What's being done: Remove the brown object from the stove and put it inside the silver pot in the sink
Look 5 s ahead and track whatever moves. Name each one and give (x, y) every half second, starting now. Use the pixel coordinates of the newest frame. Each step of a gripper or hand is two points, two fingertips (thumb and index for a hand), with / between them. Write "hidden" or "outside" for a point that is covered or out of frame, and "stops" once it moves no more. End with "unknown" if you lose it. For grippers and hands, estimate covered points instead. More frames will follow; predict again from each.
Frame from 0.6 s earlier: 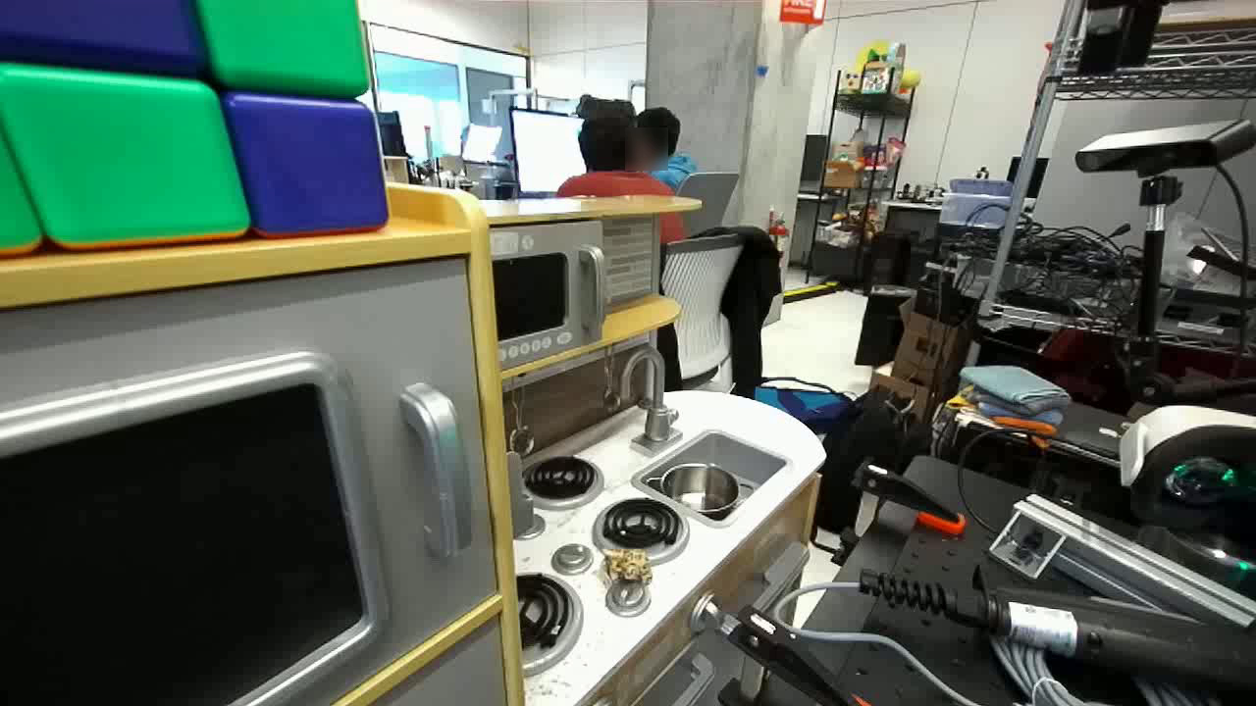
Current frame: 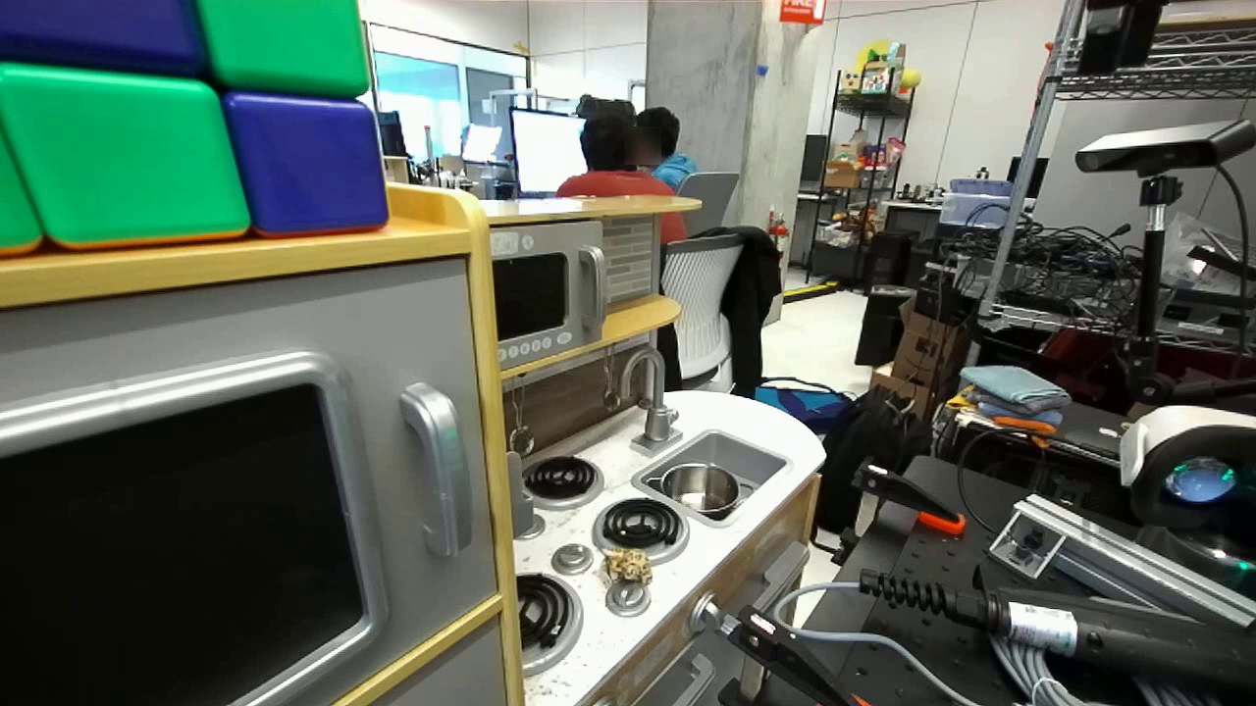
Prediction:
human hand: outside outside outside outside (1164, 335)/(1122, 319) (1138, 422)/(1106, 428) outside (1172, 382)/(1132, 388) (1162, 398)/(1126, 406) (1147, 427)/(1116, 438) (1139, 469)/(1110, 479)
gripper: (1130, 63)/(1100, 72) (1119, 56)/(1087, 52) (970, 29)/outside (756, 159)/(692, 108) (732, 187)/(667, 140) (751, 251)/(683, 225) (722, 358)/(656, 349) (704, 451)/(638, 455) (698, 460)/(632, 466) (694, 491)/(627, 497) (669, 548)/(601, 556)

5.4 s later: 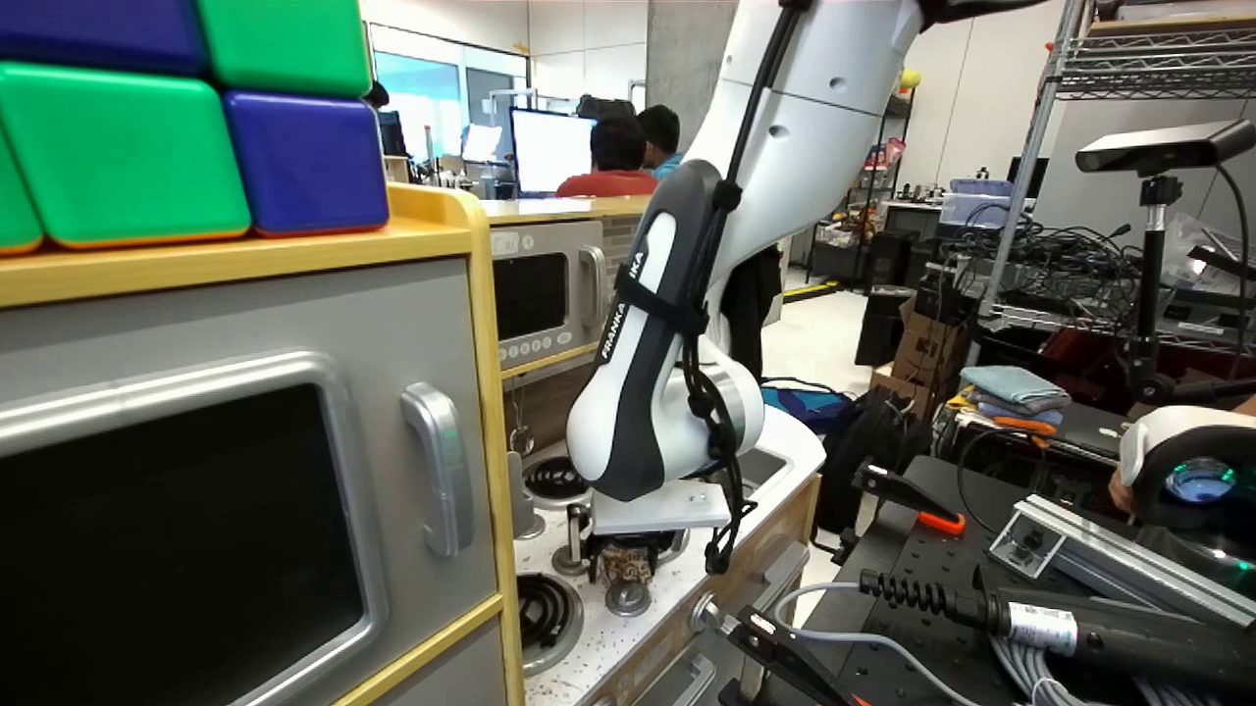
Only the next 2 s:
small brown toy: (626, 565) (623, 545) (664, 454) (708, 426) (695, 490)
human hand: (1142, 469)/(1113, 482) (1173, 383)/(1128, 391) (1167, 369)/(1123, 369) (1149, 380)/(1112, 368) (1195, 315)/(1159, 299)
gripper: (649, 569)/(594, 575) (625, 567)/(608, 568) (663, 468)/(662, 467) (708, 445)/(706, 445) (704, 449)/(672, 436)

